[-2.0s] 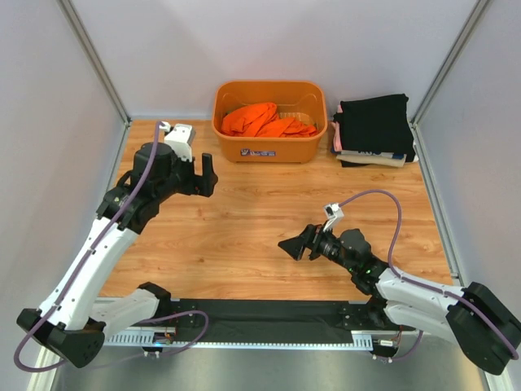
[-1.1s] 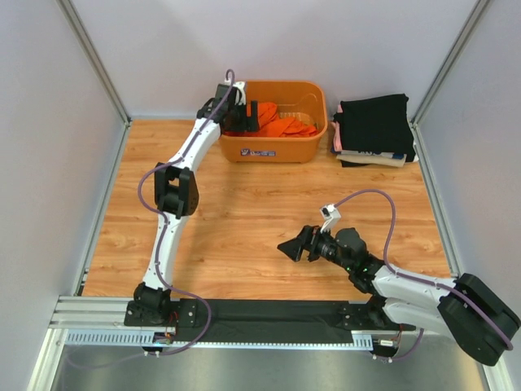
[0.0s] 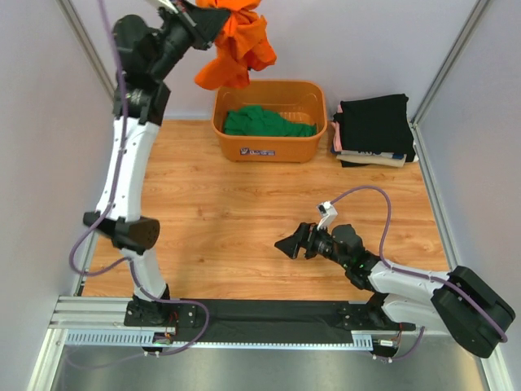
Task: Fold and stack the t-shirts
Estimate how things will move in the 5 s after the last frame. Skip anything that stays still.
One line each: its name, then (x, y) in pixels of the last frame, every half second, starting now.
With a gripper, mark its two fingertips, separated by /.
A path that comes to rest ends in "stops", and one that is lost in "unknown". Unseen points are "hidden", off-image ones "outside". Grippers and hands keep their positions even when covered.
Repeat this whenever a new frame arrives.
orange t-shirt: (237, 41) (232, 187) (232, 206) (232, 206) (232, 206) (232, 206) (232, 206) (232, 207) (233, 206) (236, 204) (256, 199)
orange plastic bin: (269, 120) (269, 120) (269, 120) (265, 120) (239, 120) (161, 132) (156, 133) stops
green t-shirt: (265, 124) (265, 124) (265, 124) (261, 124) (234, 124) (158, 138) stops
robot's left gripper: (229, 10)/(229, 10) (203, 160)/(226, 156) (186, 160)/(212, 154) (215, 121)/(220, 119) (165, 127)/(165, 127) (97, 151)/(115, 135) (136, 165)/(159, 153) (162, 233)/(183, 220) (166, 241)/(181, 225) (178, 218)/(178, 218) (143, 178)/(143, 178)
robot's right gripper: (275, 243)/(291, 240) (290, 231)/(306, 226) (285, 214)/(310, 214) (296, 238)/(320, 237) (294, 241)/(317, 239) (293, 243)/(316, 240) (279, 236)/(300, 235) (270, 256)/(276, 255) (281, 249)/(281, 249) (293, 240)/(293, 240) (366, 194)/(366, 194)

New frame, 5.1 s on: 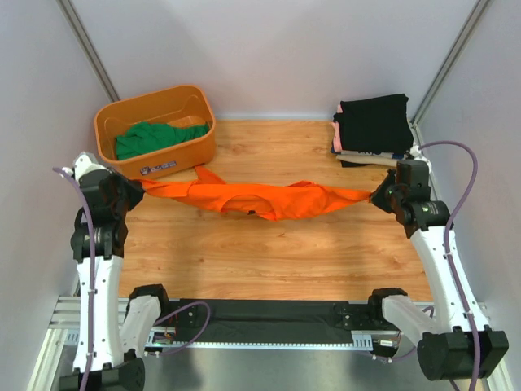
orange t-shirt: (259, 199) (258, 218) (276, 222) (278, 232) (279, 231) (280, 228) (268, 231) (277, 225) (288, 216) (282, 218) (282, 218)
robot's left gripper: (139, 182)/(139, 182) (159, 214)/(159, 214) (190, 249)/(206, 235) (194, 219)/(211, 209) (202, 217)/(220, 208) (220, 199)/(220, 199) (205, 206)/(205, 206) (206, 215)/(206, 215) (189, 213)/(189, 213) (188, 241)/(202, 229) (182, 239)/(196, 228)
robot's right gripper: (372, 196)/(372, 196) (380, 210)/(380, 210) (402, 166)/(419, 189) (290, 237)/(314, 241) (255, 271)/(275, 269) (301, 255)/(301, 255) (324, 220)/(347, 232) (272, 256)/(294, 259) (328, 230)/(328, 230) (334, 226)/(357, 233) (290, 258)/(309, 257)

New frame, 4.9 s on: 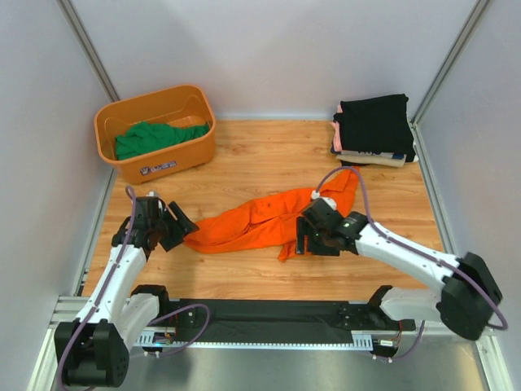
orange t-shirt: (282, 218) (280, 218) (280, 218) (278, 219) (278, 220) (292, 195) (282, 212) (269, 234) (259, 240) (259, 240) (268, 220)
robot's left gripper: (184, 239)/(197, 227) (173, 237)/(185, 224) (167, 244)/(178, 231) (171, 241)/(179, 229) (176, 233)/(176, 233) (148, 175)/(148, 175) (92, 175)/(92, 175) (136, 163)/(136, 163) (151, 188)/(167, 171) (174, 224)/(187, 212) (188, 203)/(199, 194)
robot's right gripper: (298, 251)/(319, 252) (280, 251)/(295, 250) (289, 252)/(289, 252) (303, 256)/(303, 256) (315, 255)/(315, 255) (397, 178)/(397, 178) (486, 169)/(486, 169) (387, 125)/(387, 125) (332, 161)/(360, 162) (294, 193)/(316, 195) (303, 172)/(322, 179)

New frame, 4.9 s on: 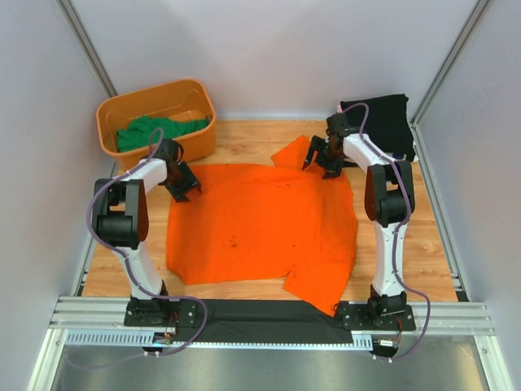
orange t-shirt: (267, 222) (272, 212) (273, 210) (273, 210) (273, 209) (274, 207) (270, 204) (267, 201) (267, 195) (269, 191) (269, 189)
robot's left gripper: (190, 200)/(201, 191) (192, 187)/(206, 176) (176, 235)/(191, 225) (182, 259)/(199, 248) (190, 253)/(190, 253) (182, 231)/(182, 231) (185, 235)/(185, 235) (183, 240)/(183, 240) (176, 231)/(176, 231) (177, 220)/(177, 220) (173, 215)/(190, 199)
robot's right gripper: (305, 169)/(324, 178) (302, 160)/(321, 168) (316, 185)/(338, 193) (326, 232)/(346, 245) (329, 244)/(349, 259) (333, 276)/(351, 287) (336, 289)/(336, 289) (333, 227)/(333, 227) (335, 189)/(335, 189) (332, 173)/(332, 173) (334, 160)/(348, 164)

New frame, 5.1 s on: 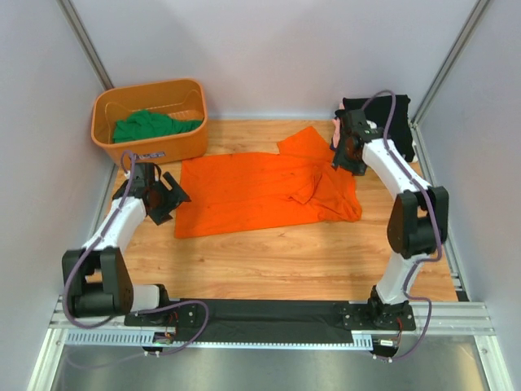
orange t-shirt: (269, 188) (269, 188) (269, 188) (270, 188) (276, 185) (275, 220) (276, 231) stops
robot's left gripper: (172, 217)/(189, 201) (175, 241)/(191, 226) (179, 235)/(194, 220) (190, 222)/(190, 222) (167, 189)/(167, 189) (173, 243)/(173, 243) (164, 266)/(178, 247) (152, 235)/(169, 220) (158, 224)/(176, 214) stops
robot's right gripper: (339, 169)/(353, 174) (338, 216)/(349, 223) (350, 212)/(360, 220) (355, 213)/(355, 213) (377, 184)/(377, 184) (368, 245)/(368, 245) (368, 244)/(380, 267) (350, 182)/(368, 195) (322, 151)/(340, 155) (318, 163)/(330, 164) (318, 167)/(318, 167)

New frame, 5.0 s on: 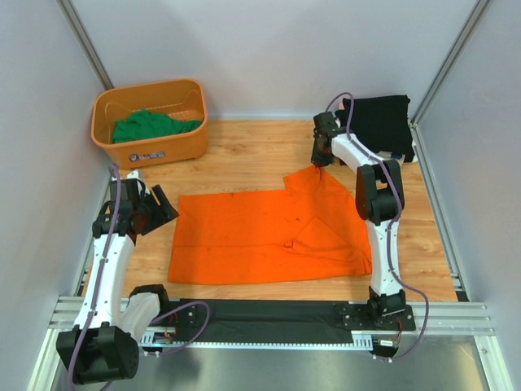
orange t-shirt: (276, 233) (275, 234) (275, 234) (275, 234) (273, 235) (271, 240) (270, 243) (271, 247) (271, 250) (249, 239) (243, 223)
robot's left gripper: (160, 223)/(177, 213) (165, 199)/(179, 191) (177, 204)/(190, 197) (182, 200)/(185, 198) (185, 192)/(185, 192) (179, 208)/(179, 208) (175, 218)/(175, 218) (155, 231)/(176, 217) (181, 225)/(202, 219) (200, 244)/(215, 239) (229, 258)/(242, 253)
robot's right gripper: (318, 166)/(318, 166) (316, 173)/(316, 173) (315, 173)/(315, 173) (315, 172)/(315, 172) (324, 180)/(324, 180) (337, 203)/(337, 203) (353, 225)/(353, 225) (351, 239)/(362, 248) (331, 243)/(343, 252) (295, 202)/(304, 208) (267, 154)/(275, 158)

